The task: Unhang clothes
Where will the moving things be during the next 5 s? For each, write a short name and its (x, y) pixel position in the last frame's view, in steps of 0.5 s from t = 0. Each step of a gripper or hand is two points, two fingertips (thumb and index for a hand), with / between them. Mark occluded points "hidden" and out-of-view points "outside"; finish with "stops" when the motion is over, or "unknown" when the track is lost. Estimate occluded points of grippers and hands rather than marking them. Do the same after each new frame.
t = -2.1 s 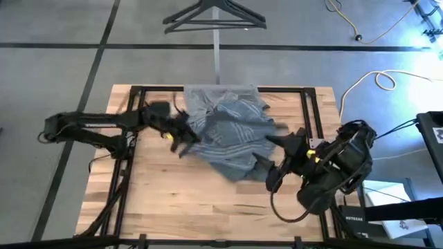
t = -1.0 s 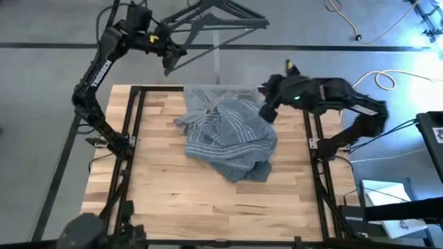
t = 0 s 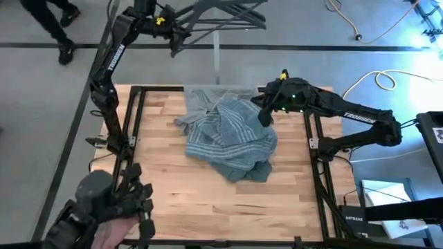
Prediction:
dark gray hanger: (215, 17) (221, 18) (227, 18) (231, 19) (224, 19) (218, 19) (213, 17) stops
left gripper: (190, 33)/(189, 35) (197, 34)/(195, 37) (203, 36)/(202, 38) (208, 36)/(206, 38) (206, 31)/(204, 34) (204, 26)/(201, 30) (200, 4)/(195, 23) (197, 6)/(191, 24) (195, 10)/(190, 25) (194, 14)/(190, 26) (189, 15)/(189, 25)
right gripper: (258, 89)/(251, 100) (257, 90)/(251, 98) (257, 90)/(252, 96) (256, 91)/(252, 95) (255, 91)/(252, 95) (254, 91)/(251, 95) (254, 91)/(251, 95) (253, 92)/(250, 95) (252, 93)/(248, 96) (251, 95)/(247, 98) (248, 99)/(245, 102)
hand on the left: (141, 217)/(137, 201) (150, 213)/(147, 197) (160, 210)/(157, 193) (168, 206)/(164, 190) (166, 203)/(160, 187) (163, 201)/(156, 184) (154, 195)/(144, 179) (143, 194)/(134, 178) (139, 199)/(133, 182) (138, 205)/(134, 187) (133, 210)/(129, 191)

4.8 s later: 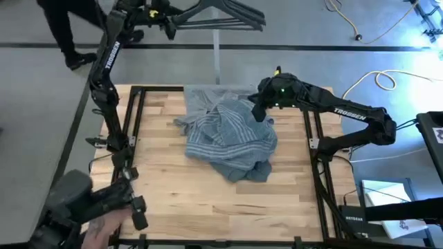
blue striped shirt: (231, 139) (231, 139) (231, 139) (231, 139) (231, 139) (231, 139) (231, 139) (229, 141) (220, 144) (219, 148) (219, 178)
dark gray hanger: hidden hidden hidden hidden (223, 113) (223, 113) (223, 113) (223, 114) (223, 115) (223, 116) (221, 129)
left gripper: (187, 12)/(186, 22) (192, 21)/(193, 30) (219, 91)/(215, 100) (228, 130)/(226, 141) (226, 147)/(226, 156) (226, 151)/(227, 160) (221, 150)/(224, 157) (220, 151)/(222, 157) (215, 127)/(220, 133) (228, 116)/(229, 120) (227, 173)/(225, 176)
right gripper: (251, 95)/(247, 98) (244, 105)/(241, 108) (235, 103)/(233, 107) (233, 128)/(232, 132) (247, 152)/(246, 156) (264, 158)/(262, 169) (274, 147)/(271, 160) (253, 143)/(251, 151) (241, 156)/(241, 160) (258, 158)/(257, 163) (272, 127)/(274, 132)

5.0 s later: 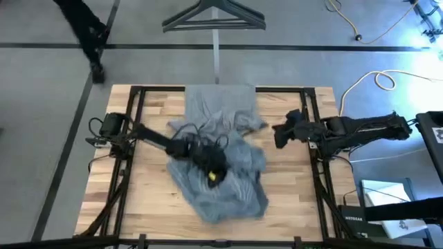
blue striped shirt: (219, 178) (220, 183) (220, 189) stops
gray t-shirt: (219, 114) (218, 115) (218, 117) (216, 118) (204, 123) (210, 129) (226, 154) (241, 174) stops
dark gray hanger: (221, 129) (222, 133) (222, 138) stops
left gripper: (227, 173)/(225, 176) (225, 160)/(225, 165) (223, 147)/(224, 153) (222, 139)/(224, 147) (214, 109)/(217, 116) (178, 82)/(179, 93) (185, 88)/(187, 98) (191, 92)/(194, 102) (190, 91)/(193, 101) (188, 89)/(193, 98) (187, 87)/(192, 95)
right gripper: (272, 127)/(274, 132) (262, 128)/(265, 133) (253, 129)/(255, 133) (244, 127)/(246, 130) (221, 106)/(222, 108) (223, 110)/(225, 112) (262, 160)/(265, 162) (297, 197)/(299, 200) (299, 198)/(304, 204) (296, 188)/(302, 198) (277, 165)/(283, 170)

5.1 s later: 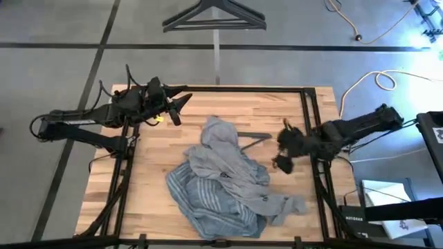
dark gray hanger: (223, 141) (223, 141) (223, 141) (225, 140) (233, 134) (228, 111) (220, 90) (216, 87) stops
left gripper: (187, 86)/(192, 95) (189, 90)/(193, 97) (191, 93)/(195, 100) (192, 95)/(197, 102) (192, 95)/(197, 102) (192, 95)/(197, 102) (188, 88)/(192, 97) (184, 83)/(187, 92) (186, 90)/(189, 97) (187, 94)/(191, 101) (190, 97)/(193, 101)
right gripper: (273, 160)/(278, 164) (255, 144)/(259, 152) (241, 132)/(243, 141) (244, 133)/(245, 138) (250, 127)/(250, 131) (244, 102)/(244, 105) (240, 81)/(240, 84) (241, 78)/(241, 81) (243, 78)/(243, 82) (246, 76)/(245, 82) (245, 76)/(244, 86)

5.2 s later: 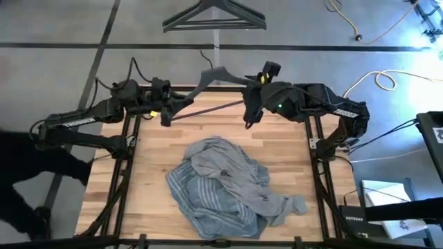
dark gray hanger: (216, 89) (211, 78) (209, 45) (211, 25) (216, 20) (217, 21) (217, 20) (216, 21) (216, 21) (217, 19) (219, 18)
left gripper: (190, 98)/(193, 102) (182, 84)/(183, 87) (178, 55)/(179, 57) (183, 34)/(183, 37) (192, 28)/(192, 30) (194, 25)/(194, 30) (194, 20)/(194, 29) (203, 17)/(208, 32) (212, 14)/(216, 30) (213, 9)/(217, 25) (212, 5)/(216, 20)
right gripper: (245, 76)/(244, 87) (266, 63)/(256, 86) (257, 77)/(250, 93) (254, 77)/(250, 90) (257, 68)/(254, 81) (258, 66)/(254, 80) (258, 66)/(253, 82) (257, 66)/(252, 81) stops
hand on the left: outside outside outside outside (142, 214)/(141, 197) (148, 210)/(144, 194) (151, 210)/(141, 194) (161, 223)/(144, 205) (185, 219)/(161, 203) (191, 210)/(169, 196) (191, 202)/(174, 188)

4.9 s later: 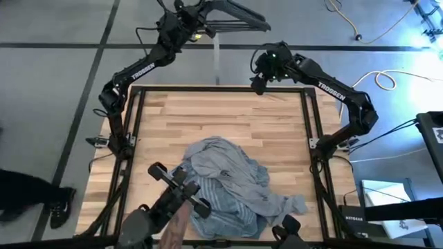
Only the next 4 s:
left gripper: (212, 5)/(216, 21) (211, 4)/(215, 15) (208, 8)/(211, 12) (209, 33)/(212, 37) (210, 58)/(213, 61) (205, 88)/(208, 90) (192, 125)/(193, 127) (183, 147)/(184, 149) (185, 142)/(185, 144)
right gripper: (256, 64)/(251, 79) (255, 64)/(250, 78) (255, 64)/(250, 78) (252, 74)/(246, 85) (248, 84)/(243, 91) (239, 101)/(235, 105) (222, 128)/(220, 131) (221, 144)/(221, 147) (226, 148)/(225, 151)
hand on the left: (190, 203)/(173, 190) (193, 191)/(176, 179) (194, 192)/(177, 180) outside outside outside outside outside outside

